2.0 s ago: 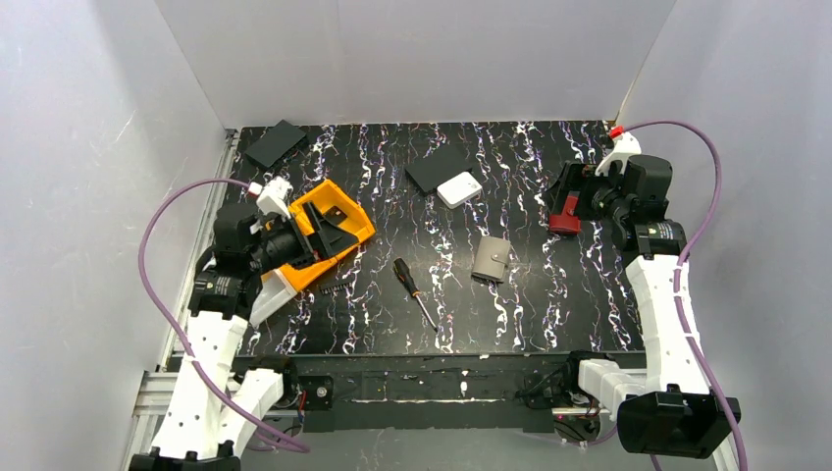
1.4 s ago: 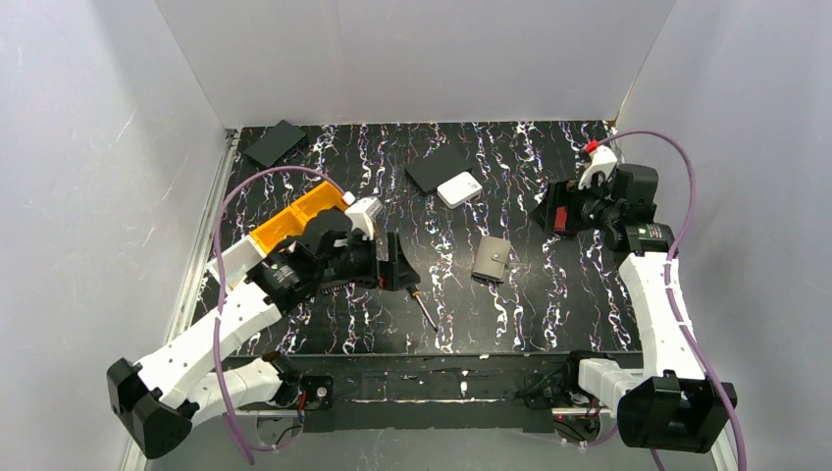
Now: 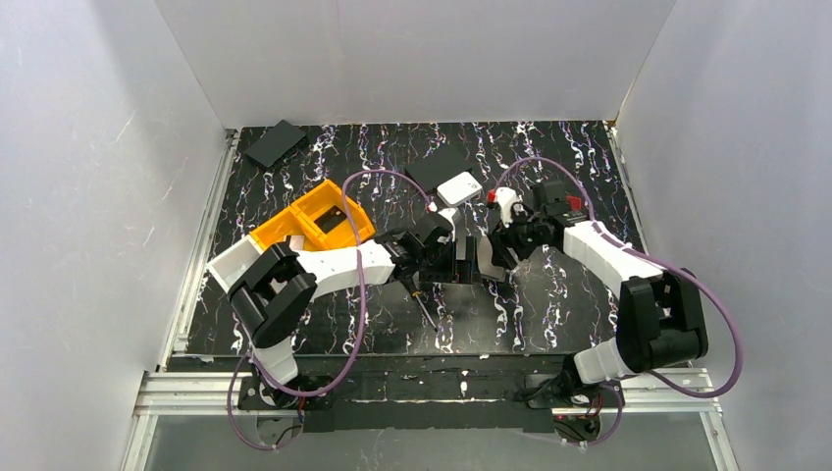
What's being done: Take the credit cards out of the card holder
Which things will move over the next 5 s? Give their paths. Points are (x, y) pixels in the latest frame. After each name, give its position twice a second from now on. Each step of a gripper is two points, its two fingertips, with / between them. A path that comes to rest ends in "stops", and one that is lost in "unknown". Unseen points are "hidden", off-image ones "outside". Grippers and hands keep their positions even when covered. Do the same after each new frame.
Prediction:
grey card holder: (491, 259) (490, 259) (491, 259) (493, 259) (492, 260) (491, 260) (493, 258) (480, 267) (481, 273) (493, 271) (495, 271)
robot's left gripper: (448, 276)/(480, 280) (446, 276)/(475, 277) (454, 272)/(481, 271) (457, 269)/(482, 266) (451, 266)/(481, 268) (463, 263)/(494, 268) (468, 262)/(492, 269) (474, 264)/(474, 264) (449, 281)/(449, 281) (433, 292)/(443, 291) (443, 277)/(471, 279)
robot's right gripper: (492, 262)/(507, 245) (493, 262)/(501, 251) (496, 254)/(497, 254) (496, 253)/(496, 253) (503, 249)/(503, 249) (501, 250)/(502, 250) (502, 250)/(502, 250) (503, 250)/(503, 250) (504, 255)/(504, 255) (508, 262)/(515, 257) (513, 256)/(527, 247)

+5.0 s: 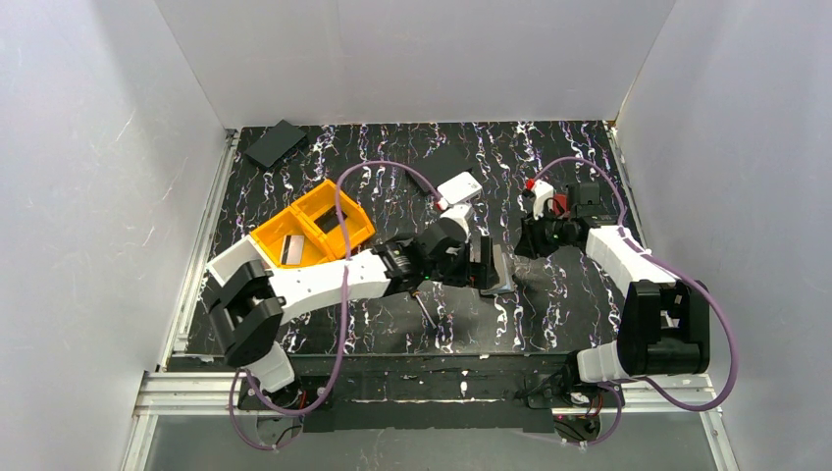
grey card holder: (495, 271) (494, 272) (494, 273) (492, 273) (485, 275) (481, 275) (483, 273) (477, 277) (472, 278) stops
robot's left gripper: (462, 271)/(496, 278) (465, 275)/(501, 283) (466, 281)/(501, 292) (472, 277)/(506, 287) (465, 285)/(468, 285) (458, 288)/(473, 287) (451, 276)/(475, 277) (445, 278)/(474, 284) (428, 274)/(455, 278) (471, 277)/(477, 278) (460, 276)/(462, 277)
robot's right gripper: (514, 250)/(521, 247) (511, 252)/(511, 252) (502, 260)/(502, 260) (490, 263)/(490, 263) (491, 266)/(491, 266) (495, 269)/(496, 269) (489, 269)/(491, 268) (473, 260)/(474, 259) (460, 270)/(462, 268) (458, 273)/(459, 273) (462, 275)/(462, 275)

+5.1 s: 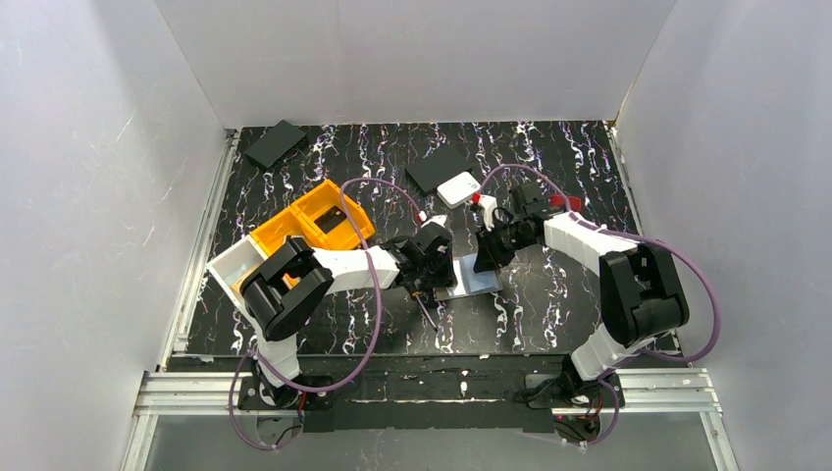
robot's left gripper: (453, 281)/(455, 281) (453, 282)/(455, 282) (454, 285)/(457, 285) (450, 288)/(461, 288) (441, 290)/(457, 291) (465, 286)/(471, 286) (460, 292)/(466, 292) (449, 286)/(459, 285) (446, 282)/(467, 282) (451, 277)/(473, 281) (450, 271)/(472, 277)
robot's right gripper: (474, 270)/(477, 267) (483, 268)/(490, 263) (478, 269)/(482, 265) (470, 271)/(474, 269) (457, 279)/(460, 277) (457, 281)/(462, 277) (466, 274)/(470, 270) (478, 268)/(484, 263) (481, 267)/(488, 263) (479, 266)/(485, 264) (485, 261)/(491, 258)

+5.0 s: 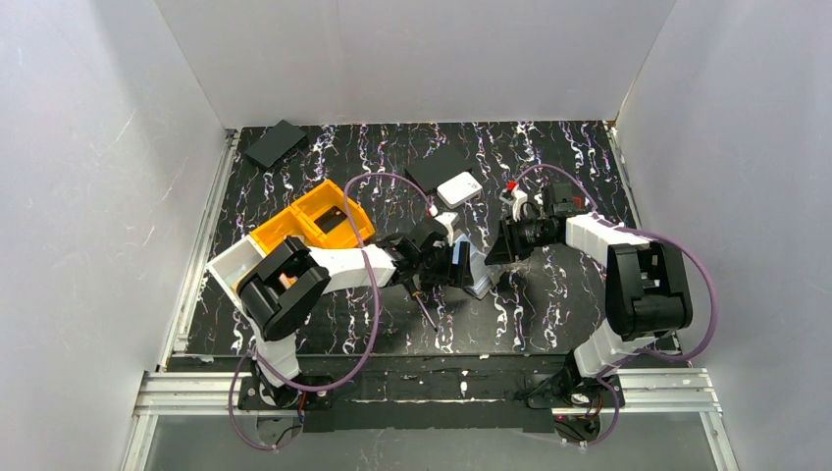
robot's left gripper: (449, 276)/(471, 281) (458, 267)/(478, 274) (456, 265)/(478, 276) (458, 261)/(480, 278) (459, 263)/(478, 278) (462, 268)/(476, 277) (461, 279)/(469, 281) stops

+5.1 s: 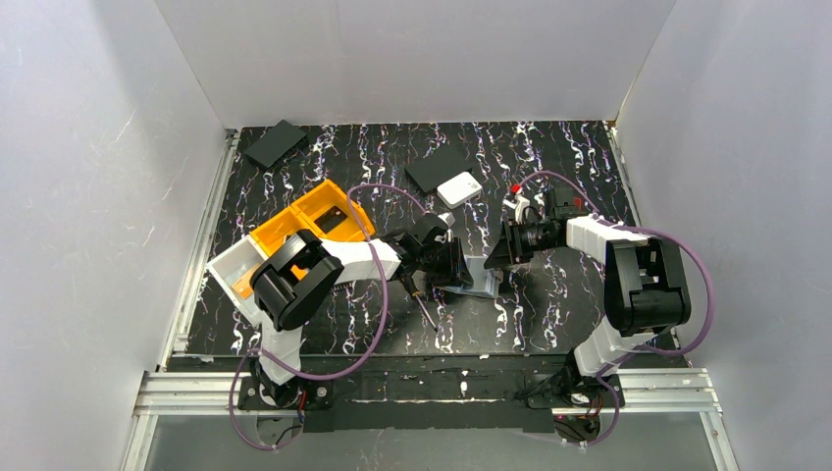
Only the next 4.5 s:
robot's left gripper: (463, 283)/(472, 282) (464, 283)/(472, 282) (464, 284)/(473, 283) (465, 285)/(479, 283) (463, 285)/(485, 282) (459, 285)/(470, 284) (451, 281)/(462, 280) (450, 268)/(454, 268) (450, 275)/(450, 275) (455, 270)/(455, 270)
robot's right gripper: (484, 264)/(490, 264) (484, 267)/(490, 268) (481, 266)/(489, 267) (479, 262)/(484, 263) (471, 266)/(475, 267) stops

